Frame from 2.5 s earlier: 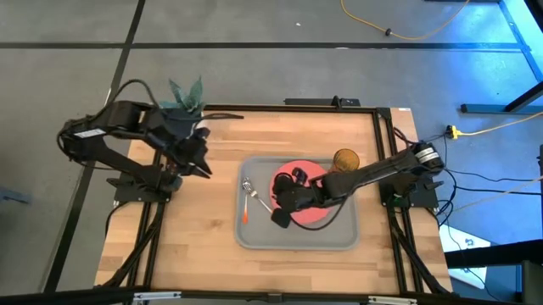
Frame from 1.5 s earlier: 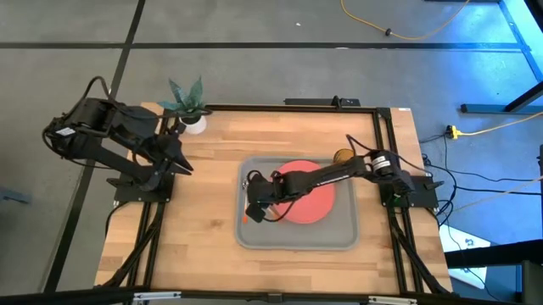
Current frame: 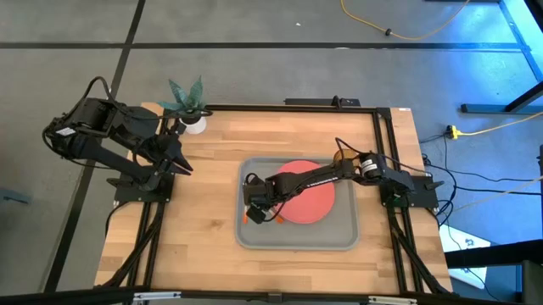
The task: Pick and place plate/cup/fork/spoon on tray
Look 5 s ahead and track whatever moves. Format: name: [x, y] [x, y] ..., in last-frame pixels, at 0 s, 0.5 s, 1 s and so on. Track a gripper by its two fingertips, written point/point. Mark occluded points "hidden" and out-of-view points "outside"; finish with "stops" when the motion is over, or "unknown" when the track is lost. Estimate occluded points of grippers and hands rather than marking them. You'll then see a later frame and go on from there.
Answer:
orange-handled fork: [266, 206] [264, 204] [263, 202] [262, 201] [260, 199] [259, 197] stops
robot's right gripper: [261, 202]/[262, 200] [261, 203]/[262, 200] [259, 198]/[259, 197] [256, 199]/[256, 199] [256, 197]/[256, 197] [260, 193]/[260, 193] [257, 193]/[258, 193] [256, 193]/[258, 193] [256, 192]/[257, 191] stops

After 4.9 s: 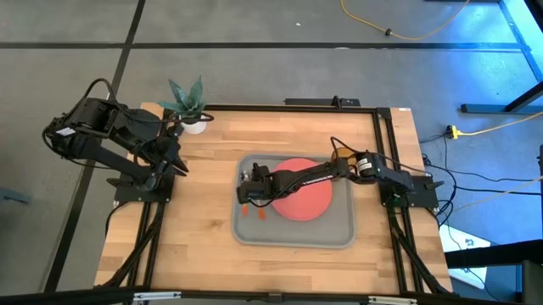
robot's right gripper: [254, 190]/[256, 190] [252, 193]/[254, 192] [253, 189]/[254, 189] [245, 175]/[247, 174] [244, 168]/[244, 168] [243, 171]/[243, 171] [242, 169]/[242, 169] [243, 170]/[243, 170] [243, 171]/[243, 171] [246, 170]/[246, 170] [249, 171]/[250, 171]

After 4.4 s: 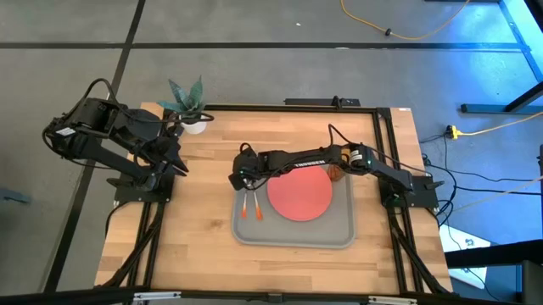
robot's left gripper: [188, 173]/[187, 176] [188, 173]/[187, 176] [188, 173]/[187, 176] [188, 173]/[187, 176] [188, 173]/[187, 176] [188, 173]/[187, 176] [188, 173]/[187, 176] [188, 173]/[187, 176] [197, 176]/[196, 179] [212, 182]/[211, 185] [215, 190]/[214, 193]
robot's right gripper: [245, 171]/[245, 171] [250, 171]/[251, 171] [248, 171]/[248, 171] [252, 195]/[252, 194] [251, 190]/[251, 190] [252, 181]/[252, 181] [249, 180]/[249, 180] [247, 183]/[247, 183] [278, 173]/[278, 173] [289, 182]/[289, 181] [298, 180]/[298, 180]

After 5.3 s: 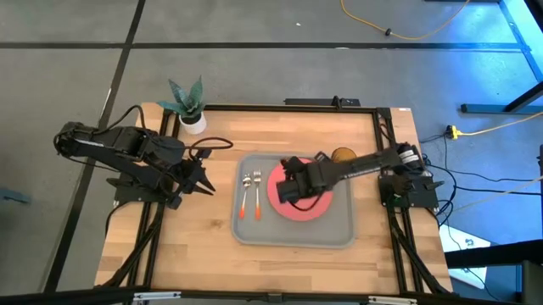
robot's right gripper: [303, 173]/[304, 172] [304, 168]/[304, 167] [299, 175]/[299, 174] [298, 176]/[298, 176] [298, 176]/[298, 176] [298, 176]/[298, 176] [298, 177]/[298, 177] [296, 181]/[296, 181] [293, 184]/[293, 184] [300, 178]/[300, 177] [314, 173]/[314, 173]

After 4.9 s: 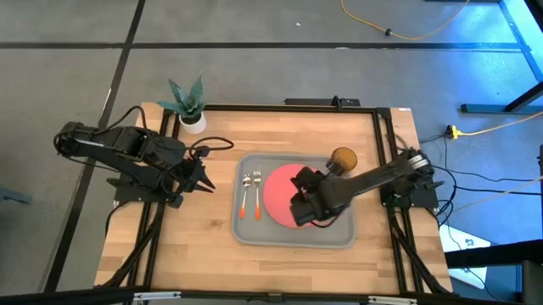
robot's left gripper: [215, 189]/[213, 192] [209, 181]/[207, 184] [188, 163]/[187, 166] [172, 160]/[171, 163] [172, 163]/[171, 166] [192, 172]/[191, 175] [201, 182]/[200, 185] [212, 186]/[211, 189] [213, 178]/[213, 181] [213, 182]/[212, 185] [214, 183]/[213, 185]
robot's right gripper: [310, 175]/[311, 174] [328, 168]/[328, 167] [337, 178]/[337, 178] [355, 184]/[355, 184] [364, 192]/[363, 192] [353, 199]/[353, 198] [348, 206]/[348, 205] stops

